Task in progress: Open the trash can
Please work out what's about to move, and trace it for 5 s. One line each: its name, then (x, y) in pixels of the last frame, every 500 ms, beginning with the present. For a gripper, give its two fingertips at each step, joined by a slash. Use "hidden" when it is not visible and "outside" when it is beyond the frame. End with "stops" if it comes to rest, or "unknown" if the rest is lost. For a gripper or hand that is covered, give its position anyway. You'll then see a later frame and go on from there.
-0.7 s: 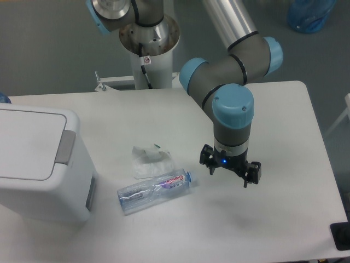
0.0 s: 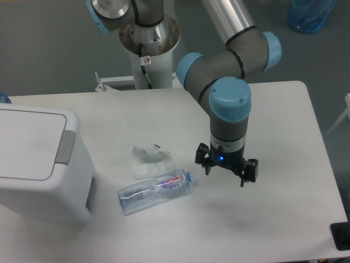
gripper: (243, 183)/(211, 171) (216, 189)/(182, 184) (184, 187)/(145, 183) (139, 166)/(95, 159) (118, 154)/(74, 145) (112, 159)/(70, 150) (110, 159)/(68, 150) (110, 159)/(68, 150) (110, 160)/(69, 151) (123, 161)/(81, 153) (181, 177)/(143, 169)

